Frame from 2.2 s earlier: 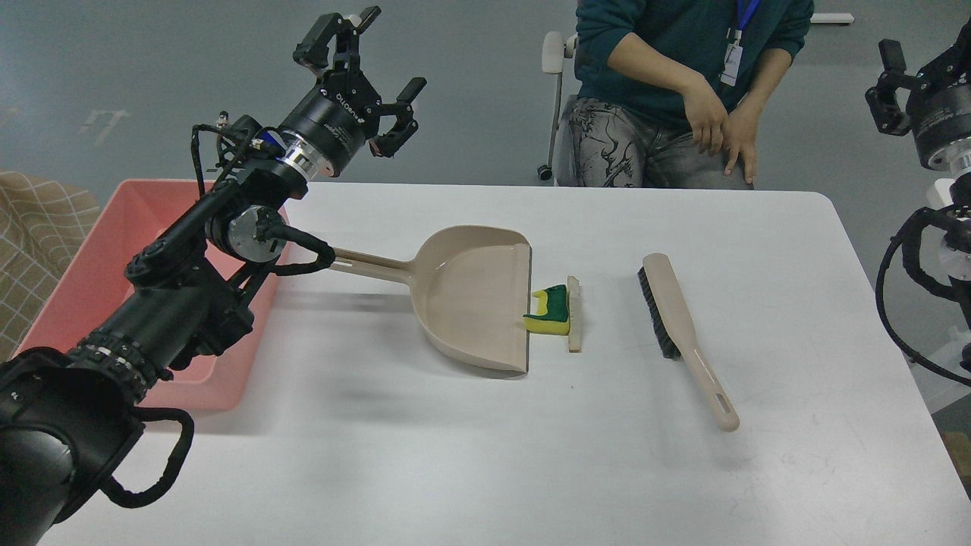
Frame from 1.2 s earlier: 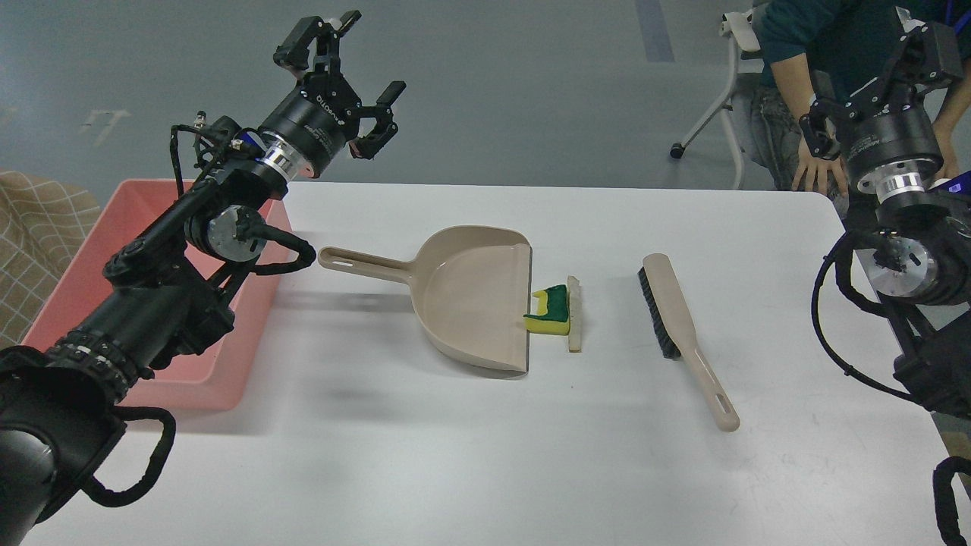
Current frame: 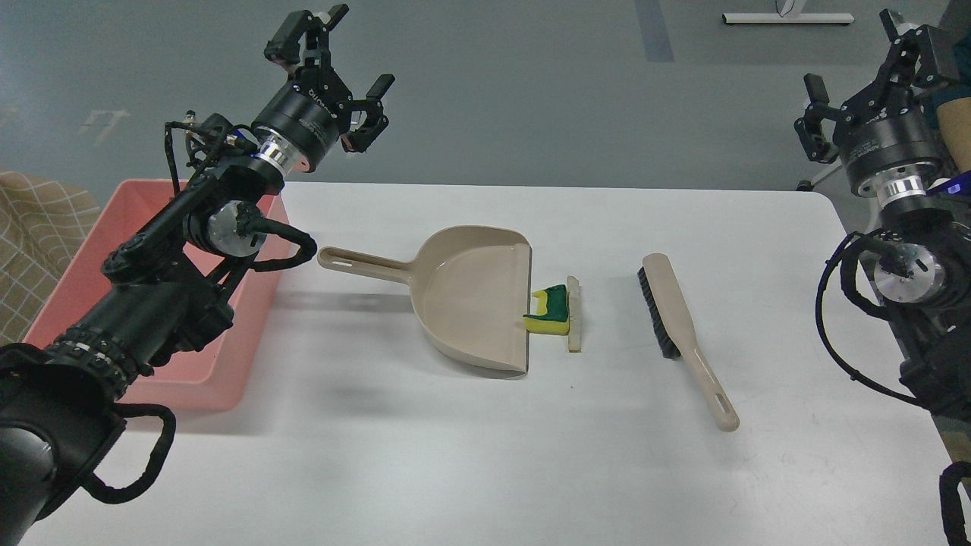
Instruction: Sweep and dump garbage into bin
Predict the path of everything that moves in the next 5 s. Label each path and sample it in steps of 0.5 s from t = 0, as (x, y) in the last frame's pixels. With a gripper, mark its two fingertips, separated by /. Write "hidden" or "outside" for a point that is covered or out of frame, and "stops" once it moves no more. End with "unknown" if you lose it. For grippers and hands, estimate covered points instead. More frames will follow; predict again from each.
robot's left gripper: (337, 14)/(381, 77) (339, 5)/(381, 71) (340, 6)/(380, 72) (373, 38)/(390, 102) (346, 184)/(336, 223) (360, 259)/(340, 293) (361, 247)/(342, 284) (362, 236)/(345, 271) (363, 251)/(363, 251) stops
robot's right gripper: (884, 18)/(812, 76) (883, 16)/(811, 75) (891, 13)/(819, 72) (884, 11)/(813, 71) (880, 17)/(810, 76) (878, 21)/(809, 80) (878, 20)/(809, 79) (875, 21)/(806, 79) (879, 13)/(808, 73) (852, 37)/(816, 101) (800, 252)/(840, 277)

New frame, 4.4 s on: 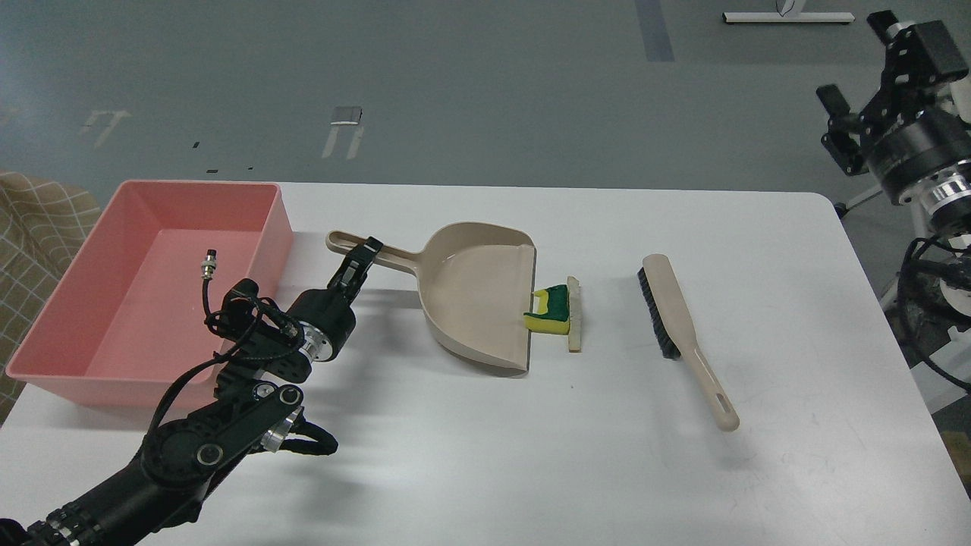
yellow and green sponge: (548, 309) (548, 309) (549, 309) (549, 309) (549, 309) (549, 309) (549, 309) (549, 309) (547, 311) (527, 320) (512, 316)
triangular bread slice: (573, 314) (573, 314) (573, 314) (573, 314) (573, 314) (573, 314) (573, 314) (573, 314) (571, 315) (555, 320) (554, 323)
beige hand brush with black bristles: (683, 334) (683, 334) (683, 334) (683, 334) (680, 334) (677, 335) (675, 335) (667, 330) (649, 324) (594, 307) (621, 291)
robot's right gripper: (872, 23)/(824, 88) (803, 229)/(838, 260) (758, 333)/(795, 340) (707, 364)/(744, 369) (696, 381)/(729, 385) (692, 381)/(714, 384) (696, 380)/(707, 382) (706, 356)/(706, 356) (668, 377)/(668, 377) (572, 347)/(572, 347) (592, 300)/(592, 300)

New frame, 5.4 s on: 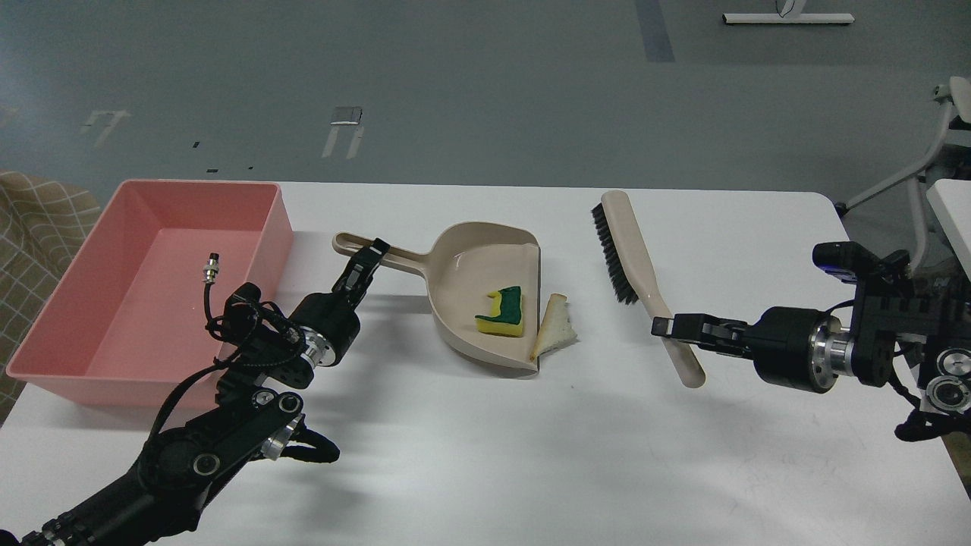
beige dustpan: (470, 288) (468, 288) (466, 287) (464, 287) (463, 288) (422, 192) (221, 148) (91, 187) (38, 184) (170, 188) (321, 193)
yellow and green sponge: (501, 312) (487, 312) (467, 311) (458, 302) (457, 302) (416, 211) (224, 171) (120, 217) (158, 268) (169, 281) (176, 290)
triangular bread slice: (554, 326) (536, 325) (510, 323) (493, 315) (493, 313) (460, 218) (277, 177) (169, 225) (198, 277) (206, 283) (211, 284)
beige hand brush with black bristles: (642, 279) (620, 313) (570, 331) (536, 326) (633, 267) (707, 283) (706, 288) (701, 296) (697, 299) stops
robot's left gripper: (374, 250)/(374, 250) (376, 249)/(376, 249) (371, 246)/(371, 246) (371, 245)/(371, 245) (367, 253)/(367, 253) (312, 177)/(312, 177) (84, 115)/(84, 115) outside outside outside (151, 26)/(151, 26)
robot's right gripper: (661, 330)/(661, 330) (681, 401)/(681, 401) (600, 406)/(600, 406) (560, 371)/(560, 371) (644, 315)/(644, 315) (730, 335)/(730, 335) (722, 339)/(722, 339) (720, 347)/(720, 347) stops

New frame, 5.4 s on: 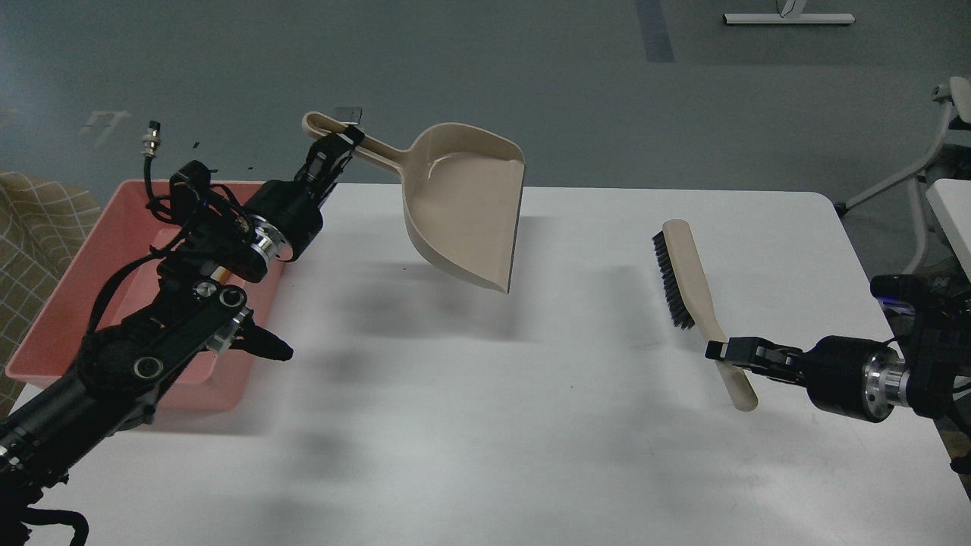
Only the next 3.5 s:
beige dustpan: (448, 197) (463, 264) (466, 278) (469, 289) stops
robot's left gripper: (348, 138)/(348, 138) (374, 210)/(374, 210) (378, 222)/(359, 254) (385, 269)/(363, 301) (379, 286)/(358, 317) (360, 254)/(346, 289) outside/(218, 47) outside/(318, 17)
robot's right gripper: (716, 356)/(716, 356) (715, 358)/(715, 358) (713, 362)/(713, 362) (708, 353)/(708, 353) (701, 348)/(726, 360) (737, 312)/(781, 335) (889, 5)/(900, 64) outside

